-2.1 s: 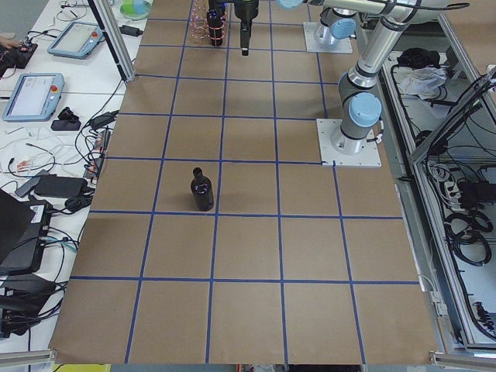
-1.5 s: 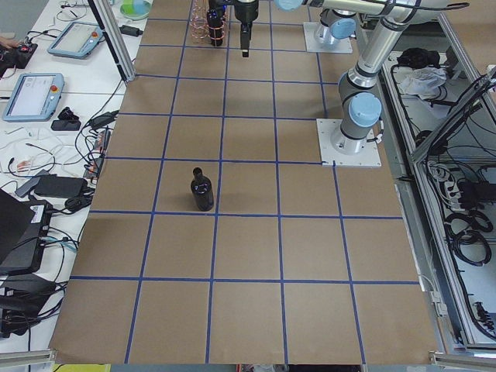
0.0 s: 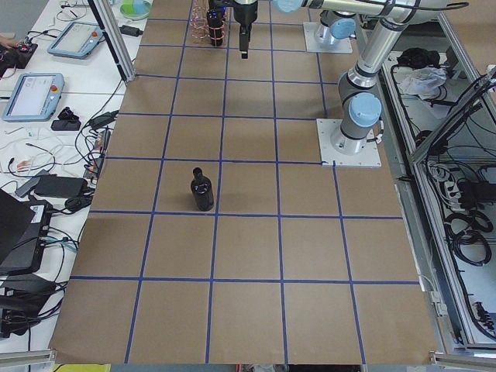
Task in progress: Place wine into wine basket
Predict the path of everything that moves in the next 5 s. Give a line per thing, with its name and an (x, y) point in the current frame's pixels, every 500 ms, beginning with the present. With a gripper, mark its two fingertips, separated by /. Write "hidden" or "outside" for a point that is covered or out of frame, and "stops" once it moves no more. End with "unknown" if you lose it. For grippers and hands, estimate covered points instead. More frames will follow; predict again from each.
robot's left gripper: (245, 58)/(247, 43) (245, 58)/(247, 42) (244, 60)/(245, 45) (235, 80)/(235, 62) (225, 115)/(225, 94) (207, 153)/(211, 131) (199, 176)/(203, 153) (202, 184)/(205, 161) (204, 185)/(206, 165) (203, 187)/(205, 171) (203, 189)/(205, 173)

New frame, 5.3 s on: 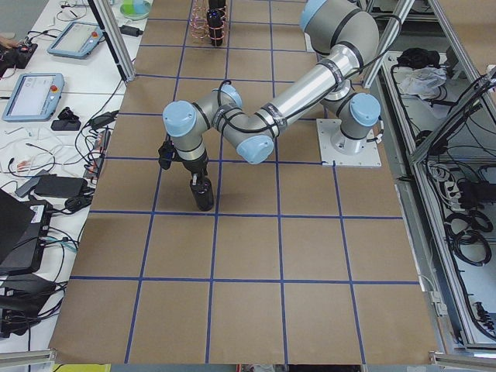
dark wine bottle: (201, 191) (201, 189) (200, 187) (197, 171) (200, 139) (211, 112) (225, 94) (238, 77) (246, 77) (255, 77) (261, 78)
robot's left gripper: (203, 188)/(205, 174) (203, 185)/(204, 177) (202, 179)/(204, 171) (198, 153)/(199, 145) (202, 124)/(203, 117) (212, 97)/(212, 91) (227, 79)/(227, 73) (241, 66)/(241, 61) (254, 65)/(254, 60) (260, 65)/(260, 60) (263, 67)/(263, 62)

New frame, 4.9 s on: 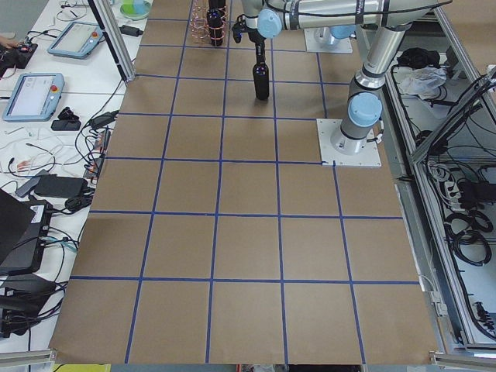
robot's left gripper: (263, 66)/(263, 61) (264, 67)/(264, 63) (263, 67)/(263, 59) (257, 60)/(257, 46) (237, 54)/(236, 39) (226, 63)/(225, 47) (229, 67)/(227, 51) (230, 66)/(228, 50) (231, 65)/(229, 49) (232, 67)/(231, 51) (235, 69)/(235, 53)
robot's right gripper: outside outside outside outside outside (241, 8)/outside (249, 39)/(252, 27) (255, 55)/(258, 42) (262, 65)/(264, 51) (263, 67)/(265, 54) (263, 67)/(265, 57)

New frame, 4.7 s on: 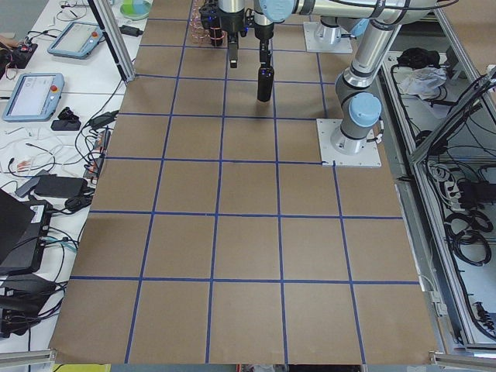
dark wine bottle: (266, 79) (266, 79) (267, 80) (266, 80) (266, 80) (266, 80) (266, 80) (266, 81) (263, 69) (258, 53) (254, 38)
robot's right gripper: (263, 67)/(265, 56) (263, 65)/(264, 60) (263, 61)/(263, 61) (263, 63)/(264, 61) (264, 65)/(265, 58) (265, 66)/(266, 59) (265, 66)/(266, 60) (266, 67)/(266, 62) (265, 67)/(266, 62) (259, 49)/(259, 45) (252, 15)/(252, 11)

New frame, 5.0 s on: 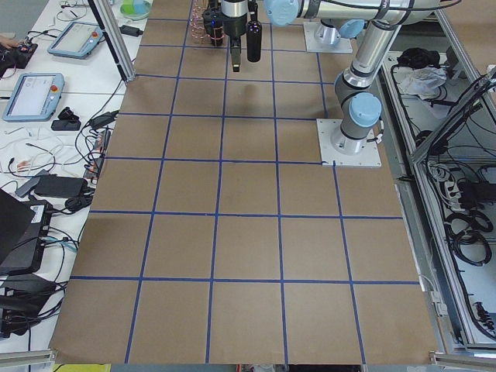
robot's right gripper: (251, 13)/(251, 9) outside outside outside outside outside outside outside outside outside outside

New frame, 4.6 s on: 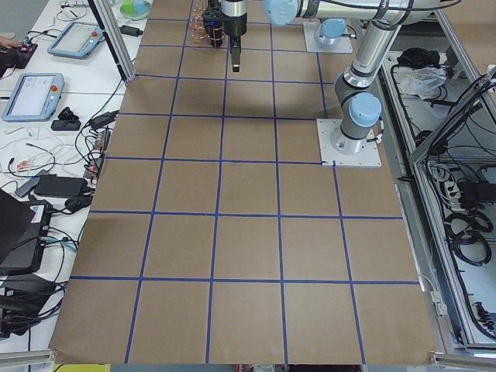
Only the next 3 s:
robot's left gripper: (236, 72)/(236, 57) (236, 69)/(236, 54) (237, 64)/(237, 49) (240, 56)/(241, 41) stops

